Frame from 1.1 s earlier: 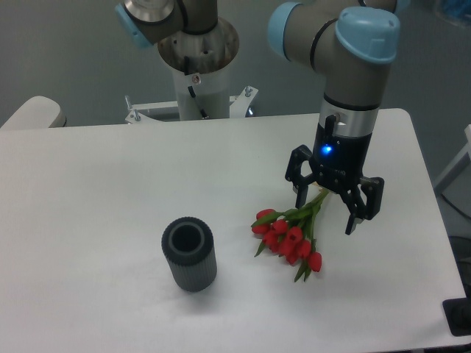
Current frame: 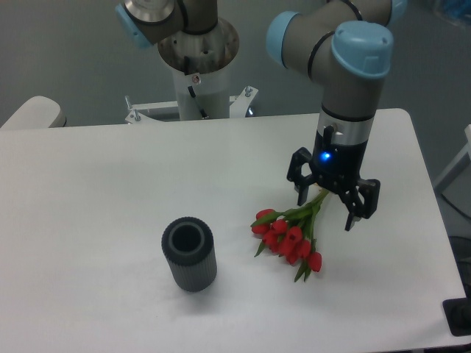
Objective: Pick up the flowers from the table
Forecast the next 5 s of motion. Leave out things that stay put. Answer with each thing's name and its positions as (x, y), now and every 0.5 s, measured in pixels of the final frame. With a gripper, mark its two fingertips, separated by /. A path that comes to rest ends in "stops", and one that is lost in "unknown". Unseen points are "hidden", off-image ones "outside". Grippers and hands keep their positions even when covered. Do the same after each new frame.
bouquet of red tulips: (296, 228) (296, 228) (296, 228) (296, 228) (296, 228) (296, 229) (297, 232) (301, 252) (294, 256) (277, 247) (275, 241)
gripper: (342, 228)/(299, 205) (363, 217)/(322, 196) (345, 203)/(307, 186) (332, 205)/(298, 187) (323, 208)/(291, 191) (318, 211)/(295, 199) (318, 212)/(308, 207) (329, 222)/(320, 218) (305, 245)/(294, 238) (274, 240)/(262, 232) (278, 239)/(266, 231)

